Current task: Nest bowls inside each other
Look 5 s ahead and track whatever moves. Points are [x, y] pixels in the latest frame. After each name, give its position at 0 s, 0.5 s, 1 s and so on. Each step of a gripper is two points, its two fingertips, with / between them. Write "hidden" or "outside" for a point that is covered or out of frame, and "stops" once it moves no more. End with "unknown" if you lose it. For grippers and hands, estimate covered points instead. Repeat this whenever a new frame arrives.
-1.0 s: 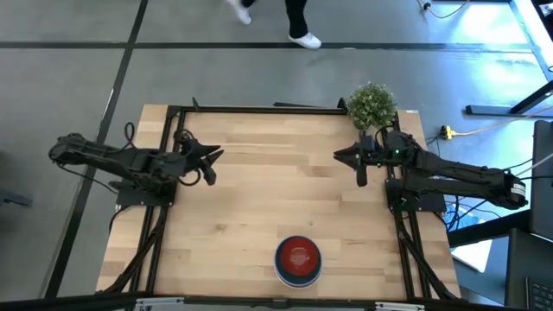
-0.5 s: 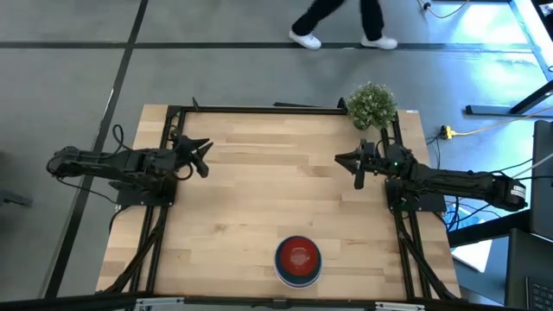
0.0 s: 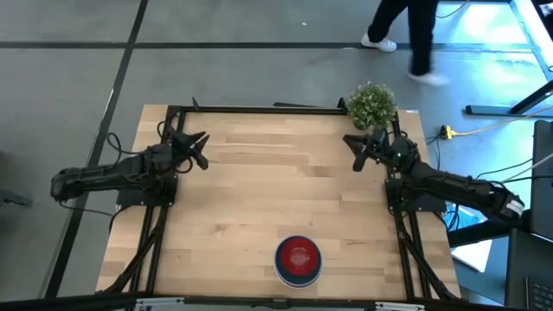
robot's right gripper: [342, 139]/[344, 137] [349, 135]/[351, 133] stops

